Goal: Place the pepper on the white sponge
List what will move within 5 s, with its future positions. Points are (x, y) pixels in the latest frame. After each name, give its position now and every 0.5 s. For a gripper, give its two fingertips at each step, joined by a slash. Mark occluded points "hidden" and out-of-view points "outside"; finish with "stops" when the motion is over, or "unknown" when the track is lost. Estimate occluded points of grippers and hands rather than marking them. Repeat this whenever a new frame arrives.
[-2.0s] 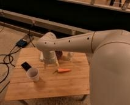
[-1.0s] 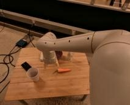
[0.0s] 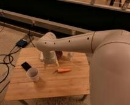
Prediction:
orange carrot-shaped pepper: (64, 70) (64, 70) (64, 70) (64, 70) (64, 70) (64, 70) (64, 70) (64, 70) (64, 70) (63, 69) (62, 65)
robot's right gripper: (46, 70)/(58, 68) (46, 70)/(58, 68) (48, 72)/(59, 66) (52, 72)/(59, 63) (56, 73)/(60, 63) (59, 75)/(62, 65) (60, 76)/(62, 67) (60, 76)/(62, 67) (61, 72)/(62, 69) (61, 69)/(61, 68) (59, 64)/(59, 64)

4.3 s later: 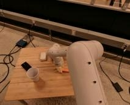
orange carrot-shaped pepper: (64, 70) (62, 67) (61, 64) hidden hidden hidden hidden (43, 53) (43, 53) stops
robot's right gripper: (61, 70)/(62, 69) (60, 66)/(60, 65) (56, 63)/(57, 62) (49, 58)/(50, 58) (46, 54)/(47, 54) (43, 53)/(44, 53) (42, 54)/(43, 53) (42, 54)/(43, 54) (39, 56)/(46, 53) (37, 57)/(47, 52) (37, 57)/(47, 51)

